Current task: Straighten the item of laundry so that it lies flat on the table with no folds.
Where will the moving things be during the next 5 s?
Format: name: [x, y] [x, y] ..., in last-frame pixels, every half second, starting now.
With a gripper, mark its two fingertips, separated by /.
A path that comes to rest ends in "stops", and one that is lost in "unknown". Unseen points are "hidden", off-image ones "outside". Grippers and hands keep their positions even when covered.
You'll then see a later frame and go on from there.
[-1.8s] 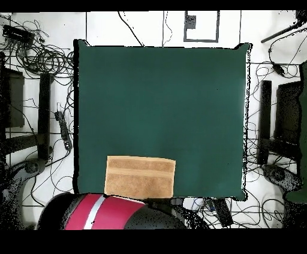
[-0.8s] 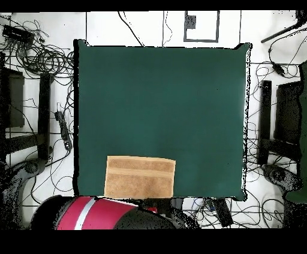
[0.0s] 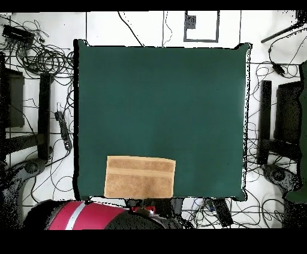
gripper: [141, 203]/[150, 203] [141, 201]/[150, 201] [142, 198]/[151, 198] [144, 197]/[153, 197] [146, 195]/[155, 195] [149, 193]/[158, 193] [149, 191]/[157, 191] [149, 191]/[157, 191] [147, 191]/[156, 191] [147, 191]/[155, 191] [149, 189]/[151, 189]

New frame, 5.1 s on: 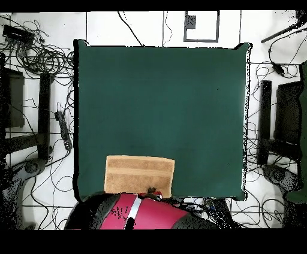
orange towel: [139, 180] [139, 180] [139, 180] [139, 180] [139, 180] [139, 180] [139, 180] [139, 179] [141, 177] [143, 174] [144, 173]
gripper: [149, 189]/[149, 189] [149, 188]/[149, 188] [149, 188]/[149, 188] [149, 188]/[149, 188] [149, 188]/[149, 188] [149, 188]/[149, 188] [150, 188]/[150, 188] [150, 185]/[150, 185] [154, 180]/[154, 180] [155, 174]/[155, 174] [155, 171]/[155, 171]

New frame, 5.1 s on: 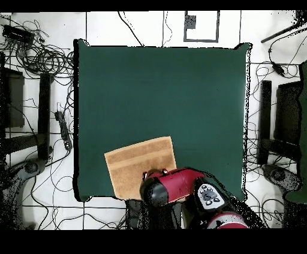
orange towel: [144, 173] [144, 172] [144, 172] [145, 171] [145, 170] [145, 169] [145, 167] [146, 163] [148, 159] [151, 154] [153, 153]
gripper: [155, 171]/[155, 171] [155, 170]/[155, 170] [153, 168]/[153, 168] [155, 168]/[155, 168] [155, 166]/[155, 166] [155, 164]/[155, 164] [155, 161]/[155, 161] [155, 156]/[155, 156] [158, 150]/[158, 150] [162, 145]/[162, 145] [163, 146]/[170, 142]

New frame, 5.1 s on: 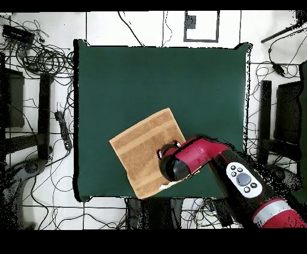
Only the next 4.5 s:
gripper: [163, 146]/[170, 142] [162, 146]/[170, 141] [158, 148]/[166, 143] [156, 153]/[163, 147] [158, 157]/[165, 152] [159, 167]/[167, 162] [152, 171]/[159, 166] [152, 173]/[159, 169] [152, 174]/[159, 170] [154, 180]/[162, 177]

